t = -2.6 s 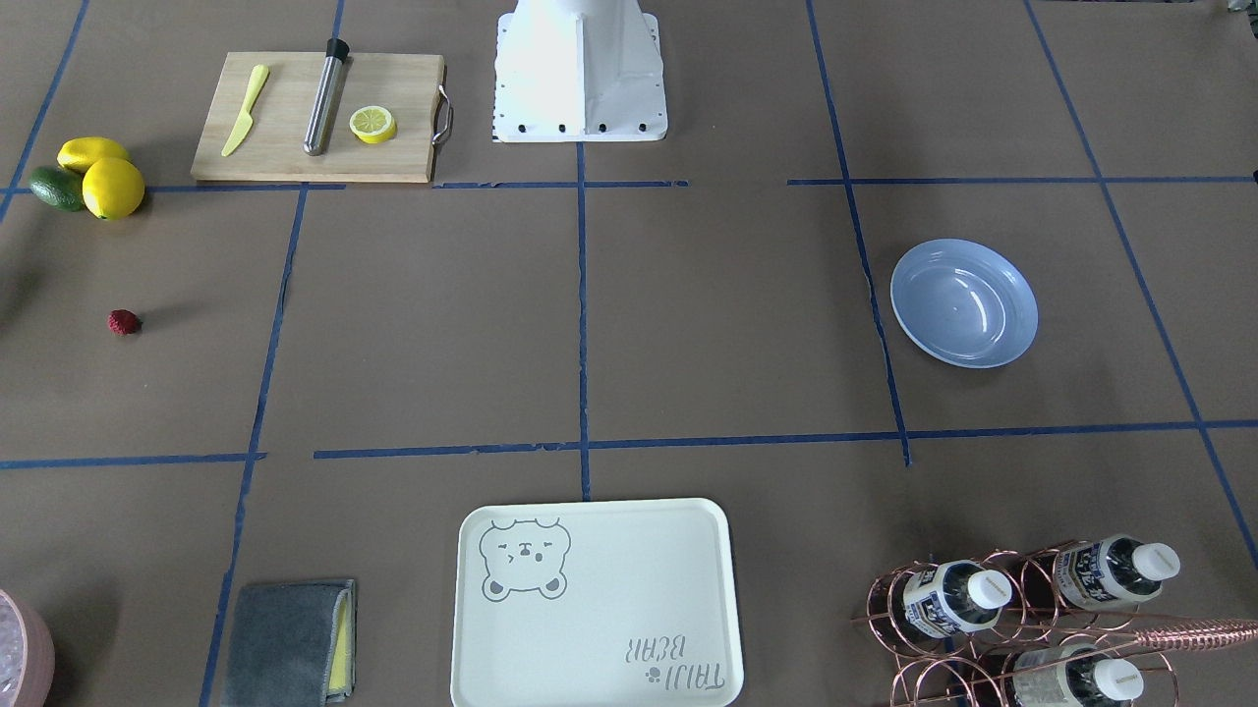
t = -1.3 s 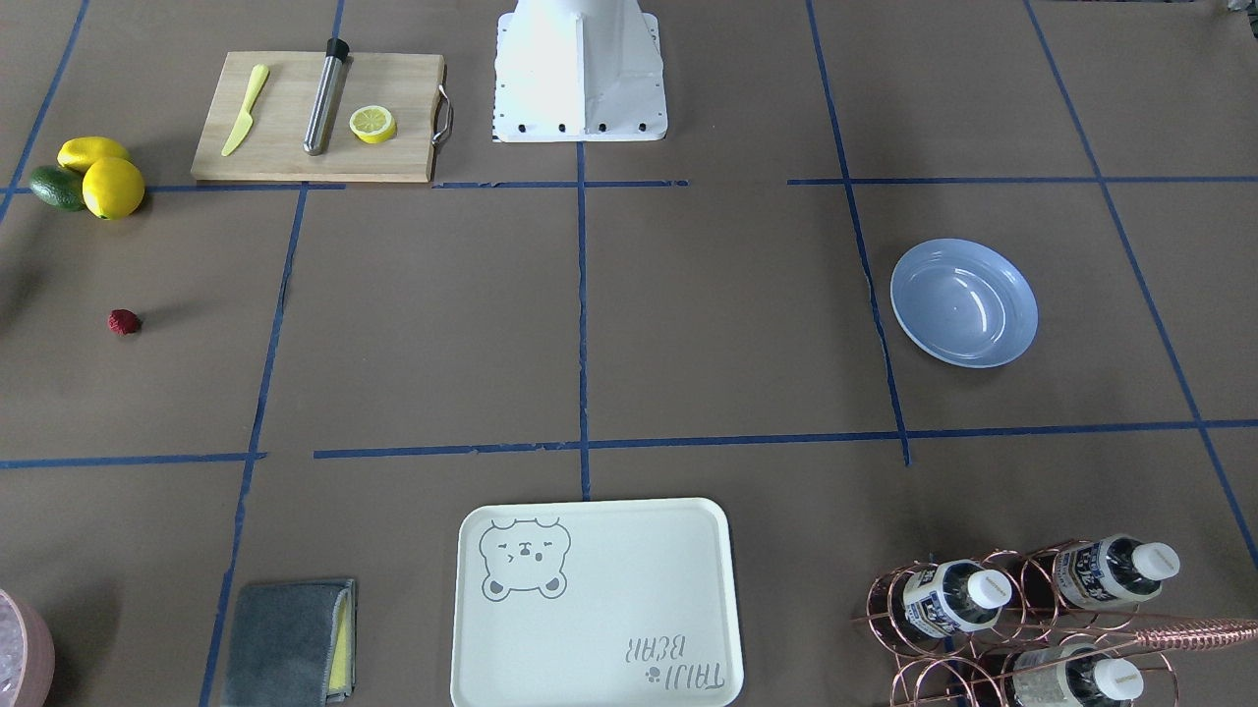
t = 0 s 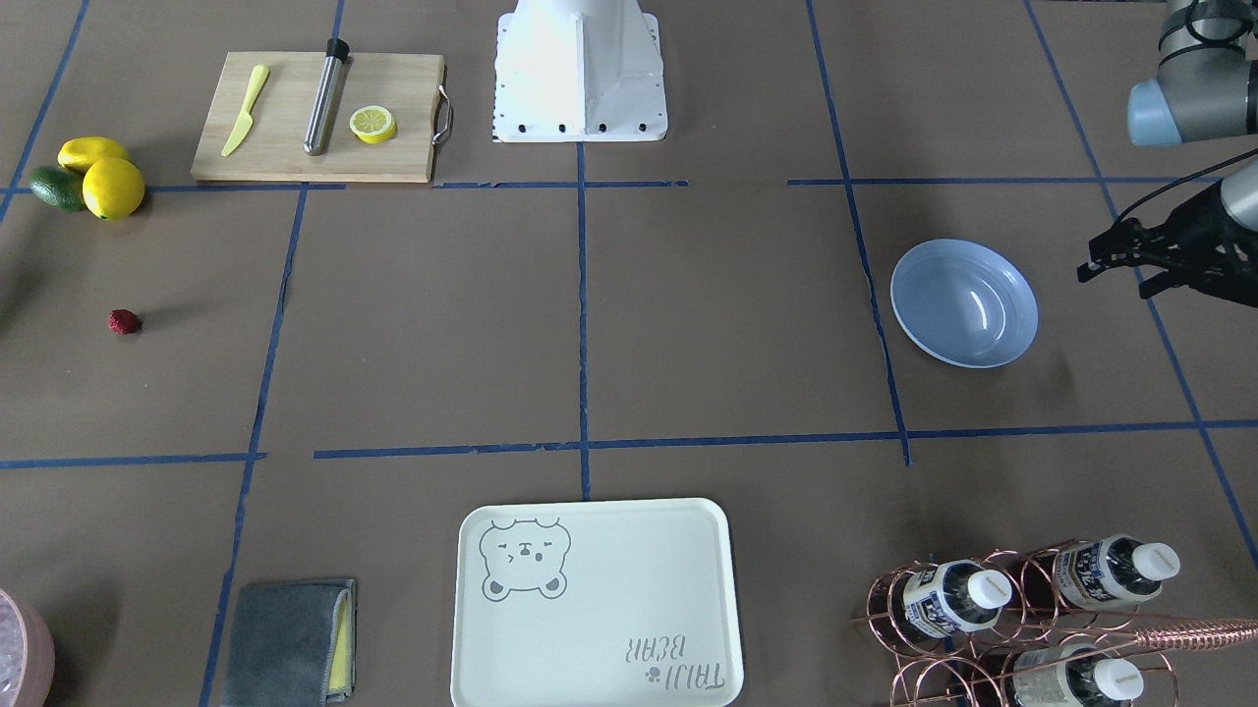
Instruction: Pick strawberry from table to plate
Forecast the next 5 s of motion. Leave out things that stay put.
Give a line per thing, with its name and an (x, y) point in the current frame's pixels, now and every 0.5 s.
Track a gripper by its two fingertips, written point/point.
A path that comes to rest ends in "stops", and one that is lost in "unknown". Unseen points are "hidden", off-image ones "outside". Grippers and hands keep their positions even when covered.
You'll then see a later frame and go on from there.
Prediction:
blue plate: (963, 302) (963, 302) (956, 302) (938, 303) (853, 311) (728, 293) (603, 276) (583, 276) stops
robot's left gripper: (1136, 293)/(1078, 278) (1072, 307)/(1016, 291) (1050, 312)/(999, 296) (1011, 316)/(1001, 313) (918, 322)/(915, 321) (720, 284)/(717, 283) (656, 274)/(653, 274) (649, 281)/(646, 280) (656, 282)/(645, 280) (673, 264)/(637, 256) (681, 255)/(643, 245)
robot's right gripper: outside outside outside outside outside outside outside outside outside outside (86, 288)/(15, 298)

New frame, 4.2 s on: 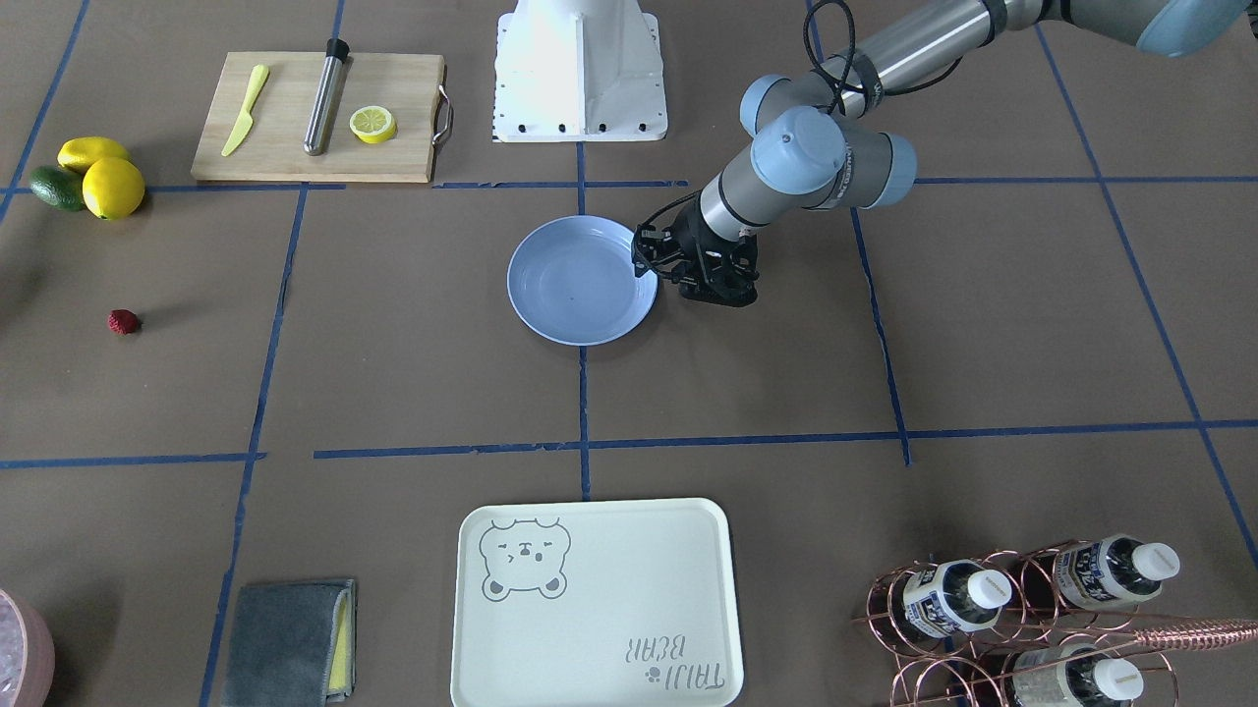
red strawberry: (124, 322) (124, 322) (124, 322) (124, 322) (124, 322) (152, 319) (198, 314) (293, 303) (473, 290) (570, 283) (579, 282)
robot's left gripper: (668, 279)/(636, 273) (678, 257)/(642, 247) (681, 255)/(643, 244) (679, 253)/(640, 243) (680, 253)/(641, 243) (680, 251)/(641, 240) (683, 251)/(643, 240) (703, 243)/(663, 230) (795, 243)/(755, 232) (824, 237)/(784, 227) (822, 238)/(781, 227)
robot's right gripper: outside (36, 251)/outside (117, 311)/(49, 317) (140, 321)/(73, 325) (151, 320)/(84, 325) (155, 321)/(98, 325) (154, 321)/(130, 324) (315, 309)/(294, 311) (529, 282)/(508, 282) (594, 295)/(573, 293) (594, 293)/(574, 290)

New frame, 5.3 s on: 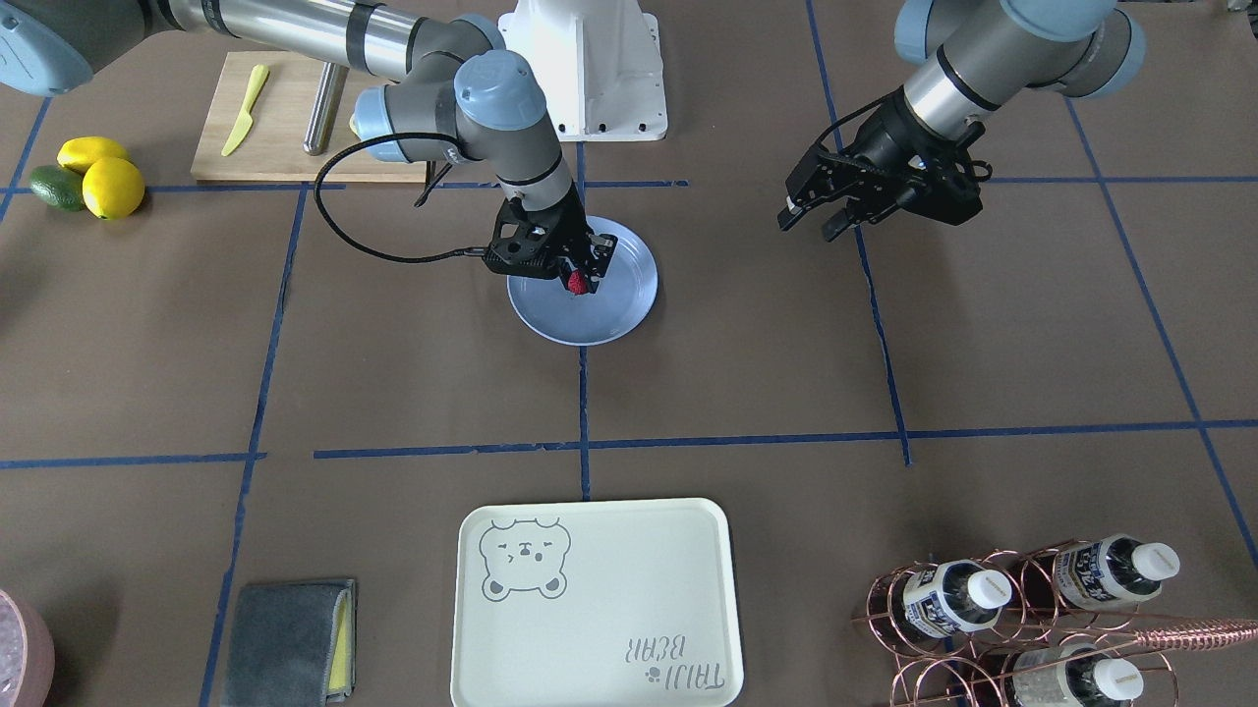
robot's left gripper: (820, 238)/(779, 227) (819, 238)/(778, 227) (821, 238)/(780, 228) (898, 249)/(855, 236) (1103, 271)/(1051, 253) outside outside/(1252, 195) outside/(1246, 194) outside outside outside
robot's right gripper: (592, 293)/(572, 290) (605, 289)/(562, 283) (611, 272)/(551, 266) (441, 230)/(377, 226) (149, 219)/(78, 228) outside outside outside outside outside outside

